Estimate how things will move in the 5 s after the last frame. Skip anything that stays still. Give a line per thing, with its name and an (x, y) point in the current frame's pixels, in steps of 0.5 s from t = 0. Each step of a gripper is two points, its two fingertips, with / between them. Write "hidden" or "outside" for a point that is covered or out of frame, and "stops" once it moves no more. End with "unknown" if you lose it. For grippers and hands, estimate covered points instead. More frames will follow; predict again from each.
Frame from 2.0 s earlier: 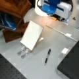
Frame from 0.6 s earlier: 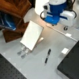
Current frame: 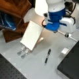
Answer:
black box lid with white tab: (73, 64) (73, 64) (73, 64) (73, 64) (73, 64) (73, 64) (73, 64) (73, 64) (73, 64) (73, 63) (74, 63)
gripper: (56, 33)/(66, 36) (59, 40)/(68, 42) (60, 43)/(69, 45) (61, 48)/(70, 49) (61, 51)/(70, 51) (62, 52)/(71, 52) (62, 53)/(71, 53) (63, 53)/(70, 53) (67, 53)/(68, 53) (67, 52)/(68, 52) (70, 48)/(72, 48)

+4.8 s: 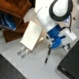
black box lid with white tab: (74, 62) (75, 64) (77, 66) hidden hidden hidden hidden hidden hidden hidden hidden
gripper: (69, 50)/(70, 50) (73, 47)/(75, 47) outside outside outside outside outside outside outside outside outside

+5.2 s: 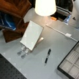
gripper: outside outside outside (74, 27)/outside (72, 22)/outside (73, 20)/outside (74, 18)/outside (76, 17)/outside (78, 19)/outside (76, 22)/(76, 22) (76, 26)/(76, 26)

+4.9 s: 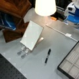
gripper: (76, 24)/(76, 25) (75, 30)/(75, 30) (74, 32)/(74, 32) (72, 34)/(72, 34) (72, 35)/(72, 35) (71, 37)/(71, 37) (69, 38)/(69, 38) (68, 36)/(68, 36) (70, 33)/(70, 33) (71, 29)/(71, 29) (72, 26)/(72, 26)

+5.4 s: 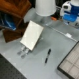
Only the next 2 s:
gripper: (70, 23)/(75, 25) (67, 22)/(78, 26) (63, 23)/(74, 27) (60, 23)/(71, 27) (59, 21)/(70, 25)

